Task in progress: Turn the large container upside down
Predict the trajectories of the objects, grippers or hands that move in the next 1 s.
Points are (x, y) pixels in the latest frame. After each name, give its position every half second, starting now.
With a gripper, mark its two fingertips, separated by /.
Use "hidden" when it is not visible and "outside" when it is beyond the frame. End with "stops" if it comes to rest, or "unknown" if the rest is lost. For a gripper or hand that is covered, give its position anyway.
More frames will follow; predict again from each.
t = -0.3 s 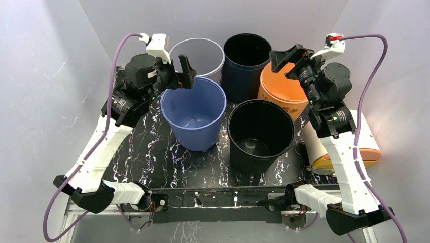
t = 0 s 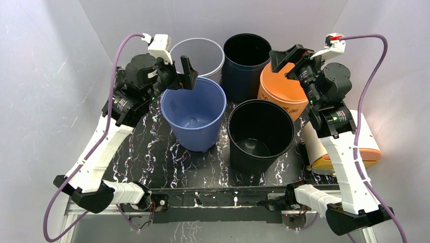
robot's left gripper: (174, 69)/(196, 72) (189, 87)/(209, 91) (199, 101)/(217, 110)

